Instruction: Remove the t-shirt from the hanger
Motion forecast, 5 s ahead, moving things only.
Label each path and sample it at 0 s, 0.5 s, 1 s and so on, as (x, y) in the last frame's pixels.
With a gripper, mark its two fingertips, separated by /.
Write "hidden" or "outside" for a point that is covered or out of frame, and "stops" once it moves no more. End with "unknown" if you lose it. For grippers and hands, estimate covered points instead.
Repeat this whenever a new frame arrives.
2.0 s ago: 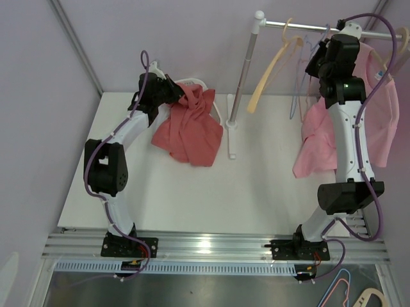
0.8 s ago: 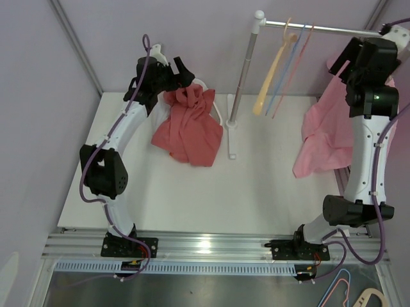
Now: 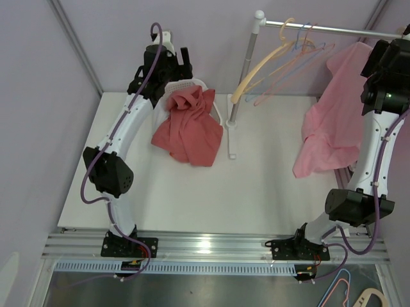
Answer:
pink t-shirt: (349, 118) (349, 116) (348, 116) (344, 113) (339, 112) (333, 114) (324, 122) (313, 139) (308, 145) stops
beige plastic hanger: hidden (383, 69) hidden hidden hidden hidden (358, 88) (352, 107) (345, 113) (342, 115) (340, 115)
light orange wooden hanger: (272, 64) (272, 64) (271, 65) (273, 67) (273, 68) (278, 70) (285, 71) (280, 70) (282, 71) stops
blue wire hanger: (288, 65) (291, 68) (288, 69) (290, 70) (292, 71) (295, 72) (299, 73) (292, 74) stops
pink wire hanger: (296, 67) (298, 69) (296, 71) (298, 72) (300, 72) stops
robot's left gripper: (169, 69)/(191, 67) (163, 59)/(187, 57) (169, 54)/(194, 54) (168, 51)/(193, 51) (169, 50)/(194, 51) (171, 44)/(198, 46) (174, 62)/(198, 70) (237, 139)/(249, 165) (285, 160)/(293, 187) (305, 173)/(308, 198) (310, 185)/(310, 185)
robot's right gripper: (381, 68)/outside (375, 75)/(396, 82) (379, 62)/(397, 68) (377, 64)/(386, 67) (377, 63)/(377, 63) (366, 58)/(366, 58) (354, 80)/(354, 80) (352, 99)/(352, 99) (340, 107)/(340, 107) stops

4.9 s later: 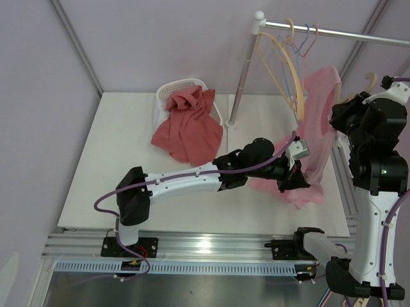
pink t-shirt: (306, 146) (307, 160) (297, 182) (293, 169) (288, 159) (278, 165) (264, 169) (238, 162) (192, 119) (187, 107) (190, 115)
beige plastic hanger: (340, 114) (335, 119) (327, 131) (324, 132) (318, 129) (314, 142) (318, 138) (325, 106) (334, 73) (324, 63) (316, 68)
light orange wooden hanger: (285, 71) (286, 71) (282, 72) (280, 71) (277, 68) (274, 65) (274, 67) (281, 72) (289, 69) (281, 65) (285, 69)
blue wire hanger: (293, 73) (298, 73) (296, 71) (294, 70) (295, 65) (291, 67) (290, 71) (296, 73) (297, 71) (291, 66) (299, 72)
robot's left gripper: (310, 184)/(310, 185) (304, 222)/(304, 222) (294, 261)/(294, 261) (296, 177)/(296, 177) (264, 172)/(264, 172) (255, 159)/(255, 159) (239, 175)/(239, 175) (208, 114)/(208, 114) (197, 27)/(197, 27) (170, 2)/(170, 2) (178, 38)/(178, 38)
robot's right gripper: (337, 107)/(337, 107) (334, 108)/(334, 108) (328, 112)/(328, 112) (332, 113)/(332, 113) (326, 100)/(326, 100) (312, 131)/(312, 131) (327, 123)/(327, 123) (331, 88)/(331, 88) (340, 54)/(340, 54) (328, 44)/(328, 44) (316, 53)/(316, 53)

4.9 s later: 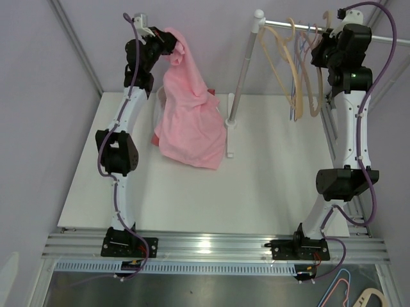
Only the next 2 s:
pink t-shirt: (190, 114) (190, 123) stops
beige plastic hanger: (315, 67) (319, 80) (318, 74) (314, 73) (313, 72)
robot's left gripper: (178, 33)/(178, 33) (185, 72)/(185, 72) (179, 86)/(193, 79) (155, 55)/(175, 50) (136, 99)/(158, 101)
robot's right gripper: (315, 52)/(315, 52) (320, 64)/(320, 64) (310, 61)/(336, 64) (338, 65)/(368, 74) (322, 106)/(347, 118)

